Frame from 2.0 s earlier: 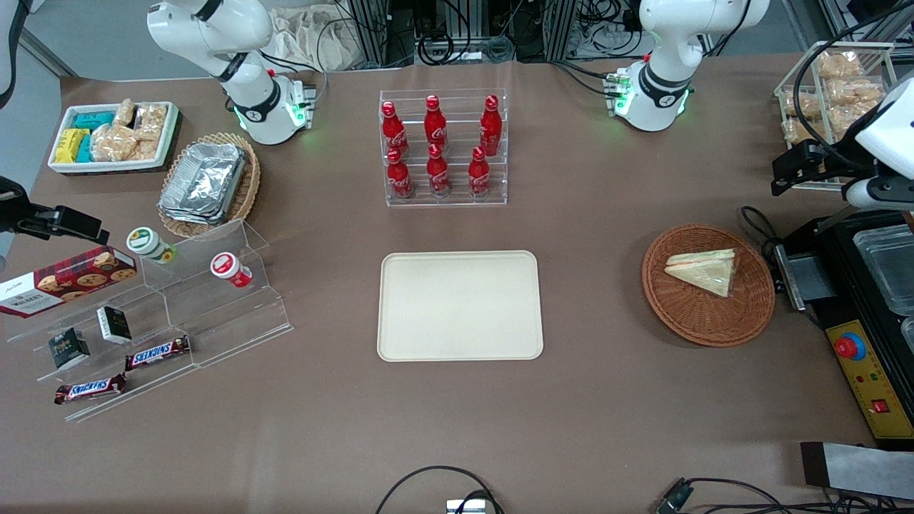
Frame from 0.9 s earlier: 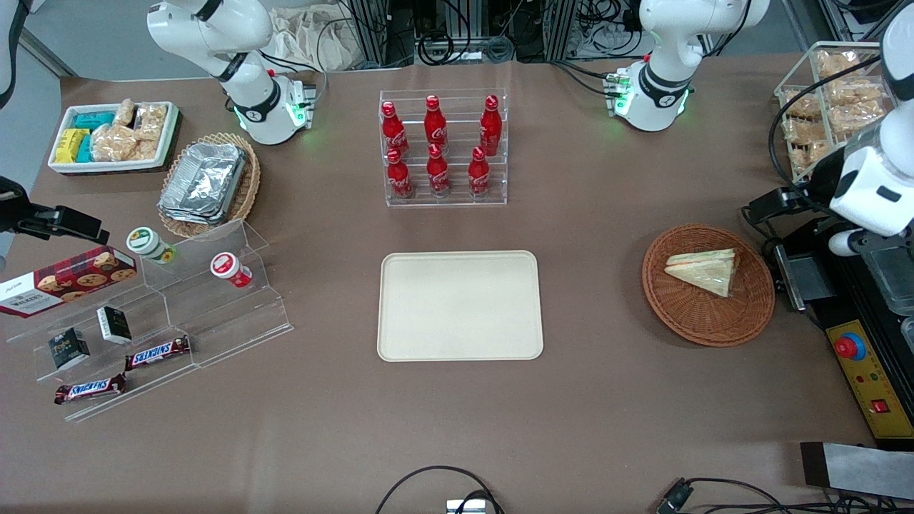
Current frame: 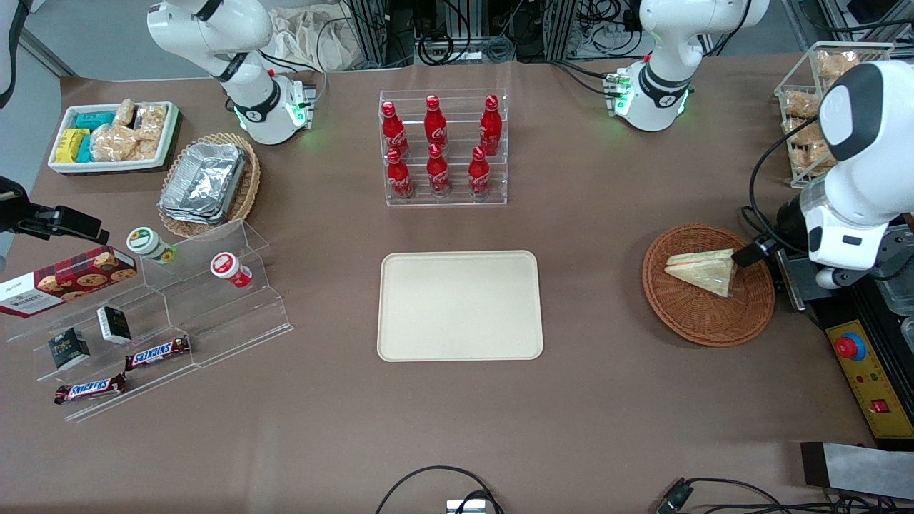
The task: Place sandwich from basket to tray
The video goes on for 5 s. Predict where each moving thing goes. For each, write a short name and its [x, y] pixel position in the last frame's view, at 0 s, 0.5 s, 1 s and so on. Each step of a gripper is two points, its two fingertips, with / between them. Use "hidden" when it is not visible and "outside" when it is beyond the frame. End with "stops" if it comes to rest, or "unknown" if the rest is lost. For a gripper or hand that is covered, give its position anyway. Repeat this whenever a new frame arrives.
gripper: [737, 259]/[776, 233] [732, 265]/[760, 234] [744, 261]/[766, 229] [740, 260]/[760, 229] [735, 261]/[752, 231] [732, 265]/[747, 235] [728, 270]/[742, 240] [723, 276]/[737, 246] [713, 280]/[726, 251] [711, 276]/[718, 260] [712, 273]/[716, 264]

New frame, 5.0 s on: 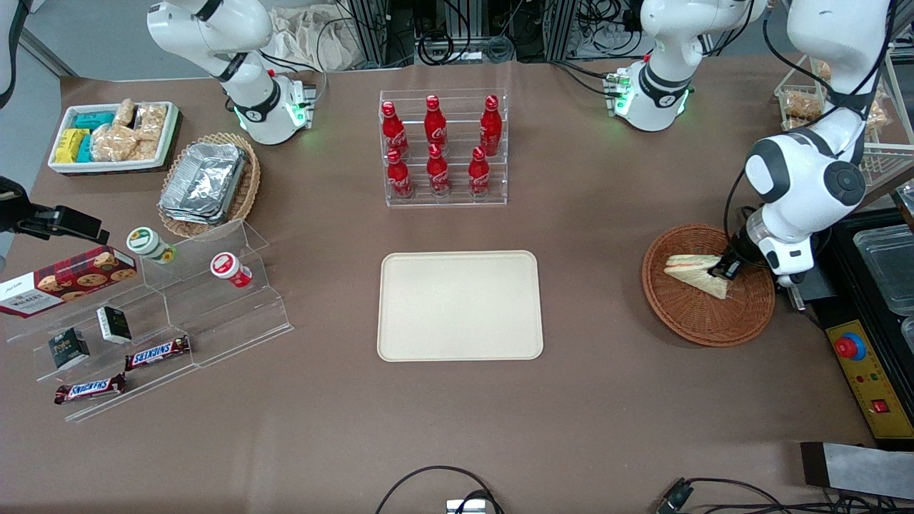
wrapped triangular sandwich: [703, 273] [700, 273] [713, 259] [724, 249] [713, 247] [680, 241] [641, 241] [599, 245] [562, 251] [531, 260] hidden
gripper: [712, 273]/[716, 264] [709, 272]/[712, 267] [722, 256]/[727, 252] [741, 242]/[749, 240] [726, 240]/[735, 239] [679, 231]/[689, 232] [645, 226]/[654, 228] [594, 227]/[603, 228] [565, 238]/[574, 239] [532, 250]/[541, 250] [518, 257]/[526, 258]

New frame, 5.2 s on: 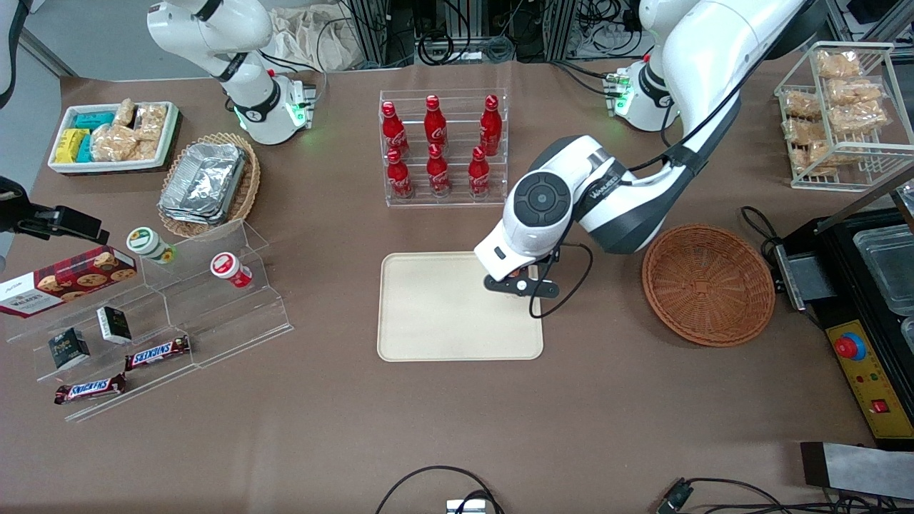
gripper: [516, 260]/[524, 261] [506, 262]/[514, 264] [507, 269]/[514, 270] [504, 278]/[511, 279] [506, 288]/[513, 289] [502, 292]/[509, 293] [500, 293]/[507, 294] [496, 293]/[510, 295] [484, 293]/[522, 297] [488, 297]/[527, 301] [525, 305]/[569, 303]

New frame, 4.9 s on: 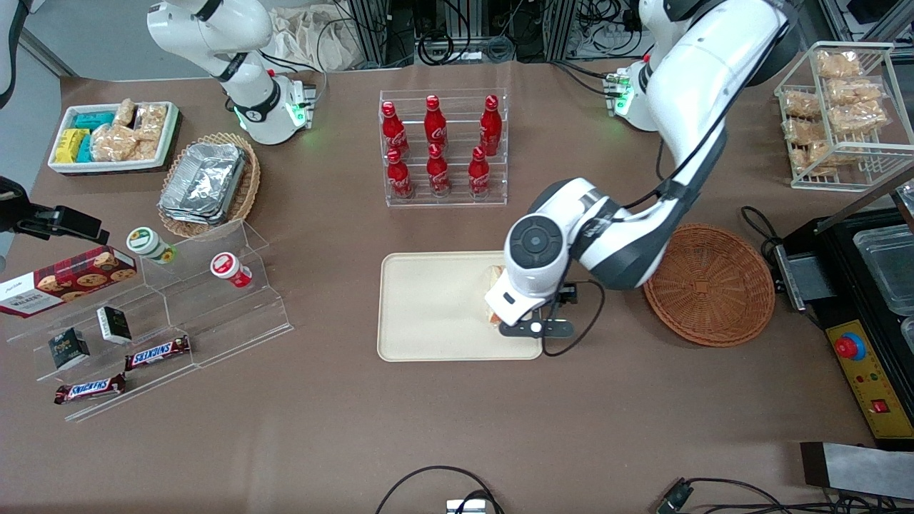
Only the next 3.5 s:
gripper: [515, 302]/[558, 302] [537, 308]/[584, 304] [575, 304]/[625, 295] [608, 301]/[660, 291] [657, 287]/[712, 280] [706, 261]/[766, 259] [752, 221]/[816, 222] [774, 188]/[843, 188]

